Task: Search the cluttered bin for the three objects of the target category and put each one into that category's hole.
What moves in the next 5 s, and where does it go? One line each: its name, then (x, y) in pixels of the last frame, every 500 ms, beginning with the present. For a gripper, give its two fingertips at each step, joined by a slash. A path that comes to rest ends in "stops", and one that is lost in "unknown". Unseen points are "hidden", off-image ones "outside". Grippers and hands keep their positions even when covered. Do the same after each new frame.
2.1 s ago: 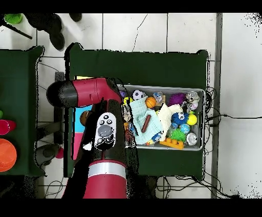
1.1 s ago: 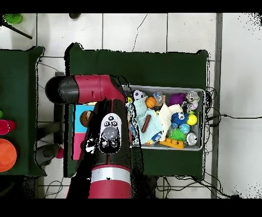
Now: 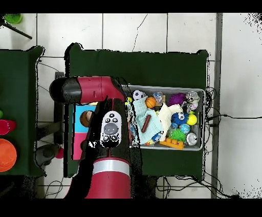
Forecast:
gripper: (92, 85)/(92, 85) (92, 84)/(92, 84) (92, 85)/(92, 85) (93, 87)/(93, 87) (94, 92)/(94, 92) (94, 93)/(94, 93) (94, 93)/(94, 93) (94, 87)/(94, 87) (94, 85)/(94, 85) (95, 85)/(95, 85) (95, 92)/(95, 92)

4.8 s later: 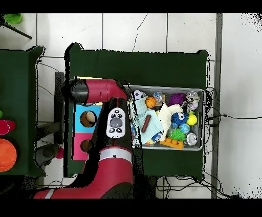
orange plastic plate: hidden hidden hidden hidden hidden hidden hidden hidden (0, 60) (0, 78) (2, 88)
gripper: (96, 90)/(96, 90) (92, 94)/(92, 94) (92, 91)/(92, 91) (98, 78)/(98, 78) (101, 65)/(101, 65) (103, 75)/(103, 75) (104, 87)/(104, 87) (101, 87)/(101, 87) (92, 87)/(92, 87) (91, 89)/(91, 89) (92, 93)/(92, 93)

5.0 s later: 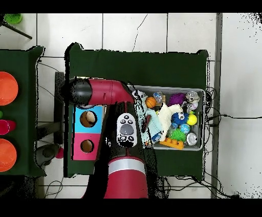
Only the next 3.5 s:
gripper: (92, 92)/(92, 92) (93, 95)/(93, 95) (93, 95)/(93, 95) (93, 95)/(93, 95) (94, 94)/(94, 94) (94, 93)/(94, 93) (93, 93)/(93, 93) (96, 85)/(96, 85)

